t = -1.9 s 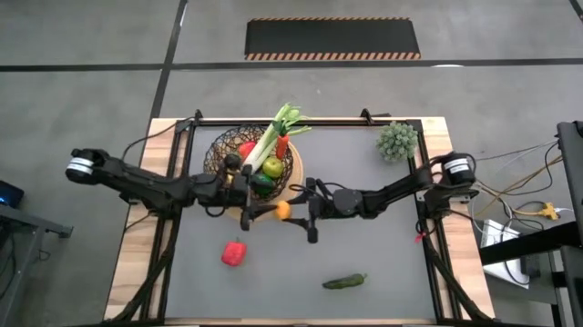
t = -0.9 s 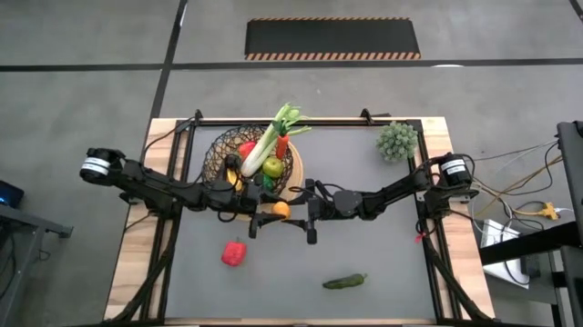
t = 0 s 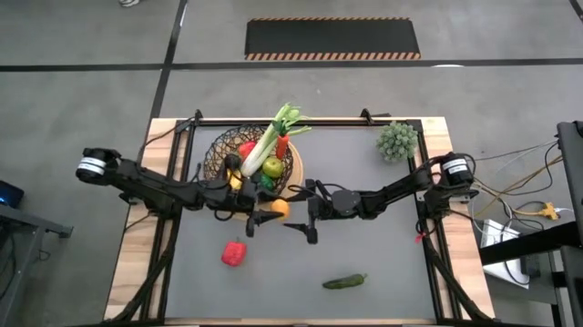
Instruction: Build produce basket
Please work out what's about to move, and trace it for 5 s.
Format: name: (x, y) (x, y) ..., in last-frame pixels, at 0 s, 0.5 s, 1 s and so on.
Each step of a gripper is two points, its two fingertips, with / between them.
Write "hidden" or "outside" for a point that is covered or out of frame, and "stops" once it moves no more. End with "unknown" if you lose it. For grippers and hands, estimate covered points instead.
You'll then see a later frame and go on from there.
yellow-orange mango: (280, 210) (257, 183) hidden hidden hidden hidden hidden (249, 194) stops
robot's left gripper: (285, 201)/(284, 214) (262, 175)/(265, 187) (247, 165)/(253, 175) (241, 175)/(244, 187) (249, 175)/(248, 187) (252, 173)/(251, 185) (252, 171)/(251, 187) (251, 164)/(252, 181) (270, 184)/(268, 205) (274, 200)/(271, 222) (274, 199)/(271, 222)
robot's right gripper: (283, 223)/(283, 201) (285, 224)/(285, 204) (285, 224)/(285, 205) (286, 224)/(286, 205) (287, 227)/(286, 208) (287, 226)/(287, 208) (287, 226)/(287, 208) (291, 227)/(291, 209) (314, 245)/(312, 227) (326, 270)/(323, 250) (339, 281)/(338, 261)

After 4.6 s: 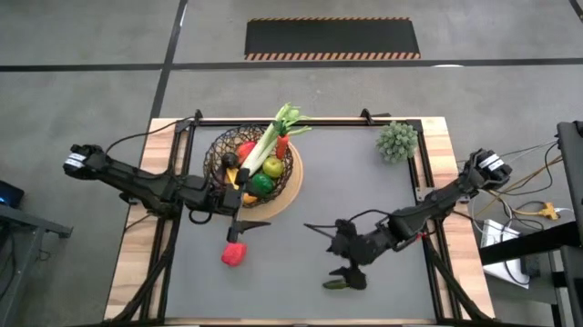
dark green cucumber: (344, 282) (344, 282) (344, 282) (344, 277) (343, 265) (331, 221) (320, 167) (317, 145) (284, 158) (276, 167) (282, 170)
robot's left gripper: (274, 200)/(271, 222) (274, 199)/(271, 222) (274, 199)/(271, 222) (275, 200)/(271, 222) (277, 202)/(274, 224) (275, 201)/(271, 223) (260, 192)/(256, 215) (250, 188)/(246, 211) stops
robot's right gripper: (329, 274)/(327, 254) (344, 286)/(344, 266) (353, 298)/(353, 279) (351, 287)/(351, 281) (355, 266)/(355, 263) (331, 220)/(329, 220) (326, 166)/(324, 166) (325, 144)/(323, 143) (276, 161)/(275, 160) (285, 155)/(283, 153) (287, 157)/(282, 152)

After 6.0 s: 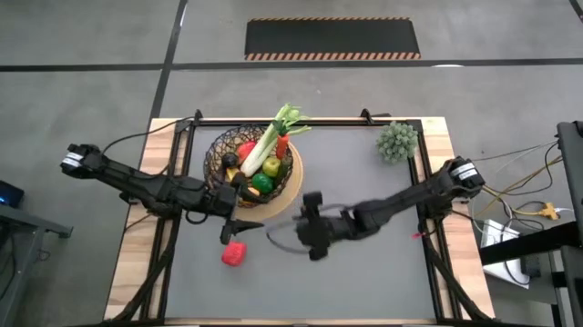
red bell pepper: (234, 253) (234, 253) (234, 253) (234, 253) hidden (234, 253) (234, 253) (234, 253) (272, 226) (259, 189) (245, 153)
robot's left gripper: (267, 204)/(264, 224) (281, 220)/(276, 240) (296, 231)/(295, 248) (265, 248)/(274, 260) (226, 249)/(240, 261) (225, 246)/(240, 257) (225, 246)/(243, 260) (228, 248)/(239, 258) (265, 222)/(270, 237) (250, 165)/(265, 173) (237, 149)/(250, 152)
robot's right gripper: (294, 223)/(293, 214) (298, 244)/(296, 235) (308, 228)/(308, 219) (329, 217)/(329, 208) (335, 214)/(335, 205) stops

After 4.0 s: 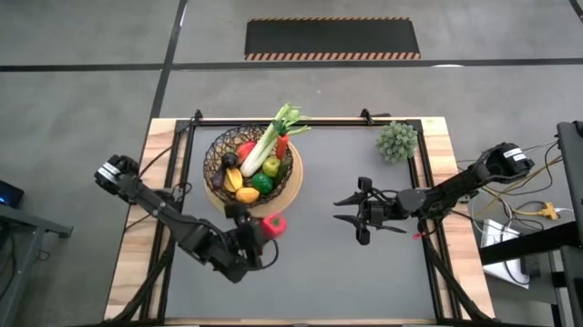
red bell pepper: (272, 226) (259, 189) (245, 153) (240, 141) (241, 138) (242, 136) (242, 136) (241, 137) stops
robot's left gripper: (265, 222)/(270, 237) (250, 165)/(265, 173) (237, 149)/(250, 152) (233, 143)/(246, 147) (234, 140)/(249, 143) (235, 138)/(250, 139) (234, 139)/(249, 141) (233, 141)/(248, 143) (232, 141)/(250, 143) (232, 142)/(252, 145) (232, 144)/(251, 149)

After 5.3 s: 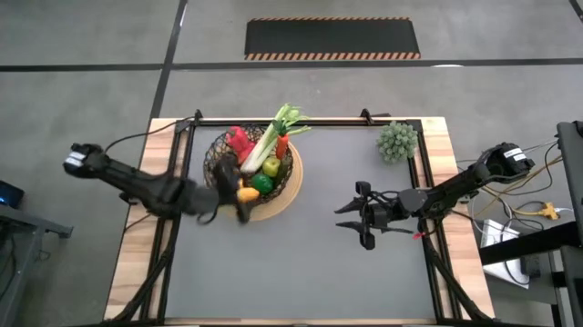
robot's left gripper: (255, 170)/(266, 190) (241, 202)/(242, 218) (223, 193)/(223, 194) (216, 188)/(216, 189) stops
robot's right gripper: (336, 223)/(335, 214) (342, 222)/(341, 212) (354, 206)/(355, 196) (363, 199)/(363, 190) (373, 194)/(376, 184) (371, 187)/(373, 177) (368, 181)/(370, 173) (367, 187)/(368, 179) stops

